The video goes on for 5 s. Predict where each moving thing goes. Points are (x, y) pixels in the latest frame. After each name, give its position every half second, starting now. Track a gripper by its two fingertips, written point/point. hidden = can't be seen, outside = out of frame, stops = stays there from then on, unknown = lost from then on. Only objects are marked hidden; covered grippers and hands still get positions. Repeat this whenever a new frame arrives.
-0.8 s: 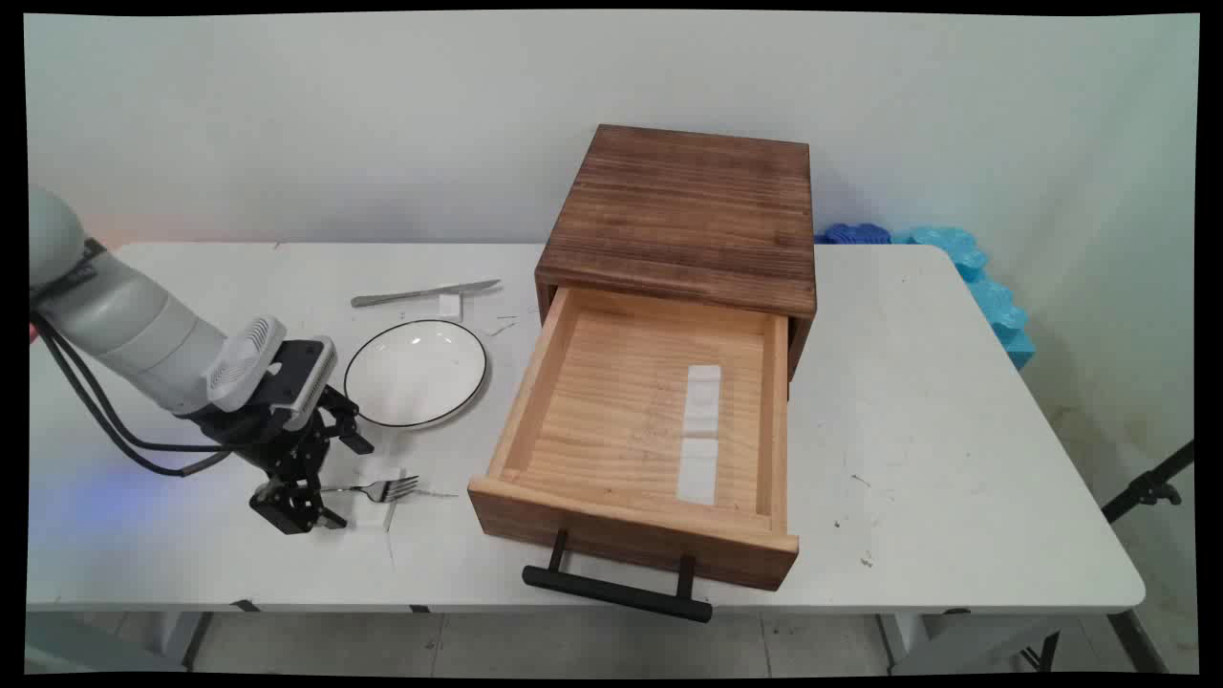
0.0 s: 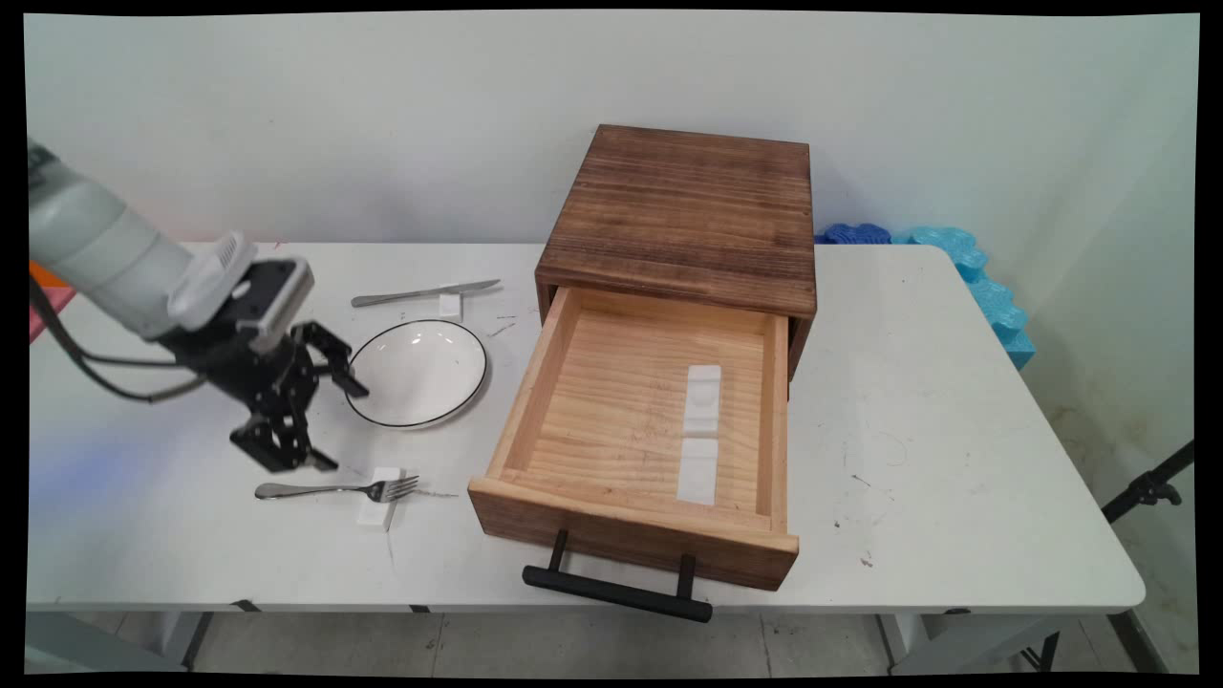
silver table knife: (426, 292) (426, 292) (426, 292) (426, 292) (426, 292) (426, 292) (425, 293) (424, 296) (423, 298) (421, 284) (418, 264)
black robot gripper: (334, 466)/(365, 394) (361, 398)/(383, 332) (389, 329)/(402, 271) (409, 295)/(416, 242) (417, 293)/(422, 244) (419, 299)/(424, 251) (420, 303)/(426, 262) (422, 304)/(426, 276) (424, 305)/(426, 291) (422, 291)/(424, 280) (419, 271)/(422, 261)

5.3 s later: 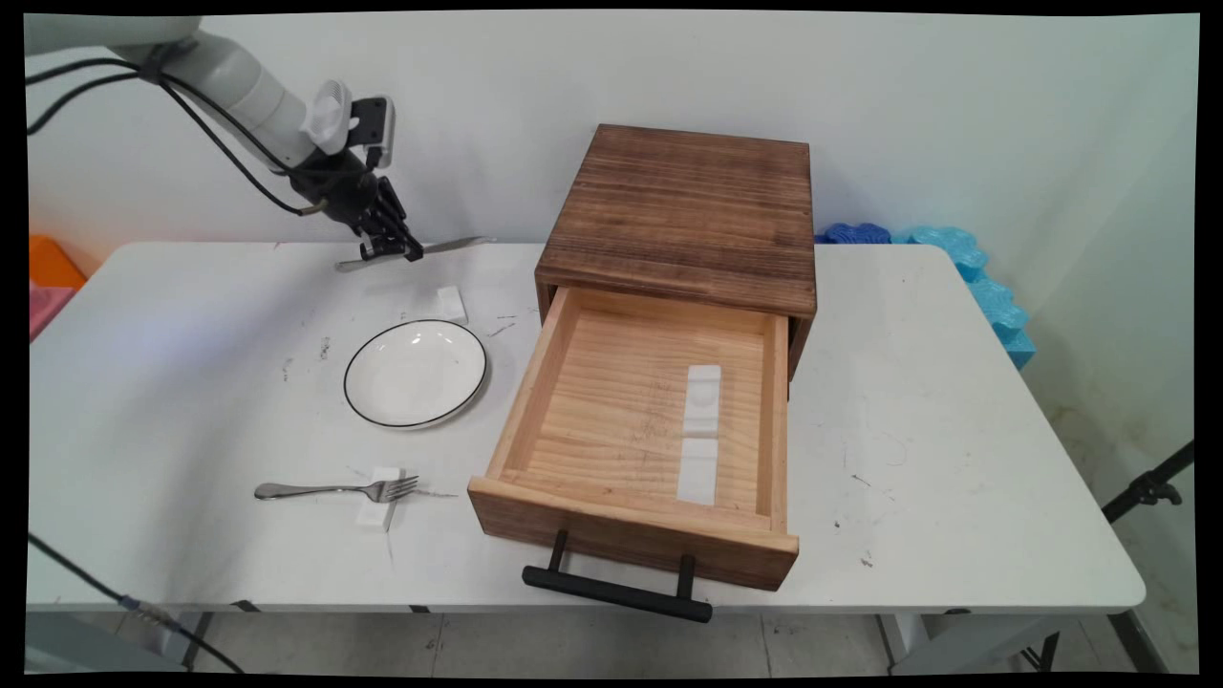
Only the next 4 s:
silver table knife: (417, 250) (429, 246) (472, 260) (533, 286) (596, 312) (644, 333) (669, 351) (678, 364) (682, 375)
black robot gripper: (417, 258)/(420, 248) (431, 253)/(437, 244) (472, 268)/(478, 256) (532, 292)/(537, 281) (599, 318)/(603, 306) (647, 339)/(651, 328) (669, 356)/(673, 345) (676, 370)/(679, 359) (678, 381)/(682, 369)

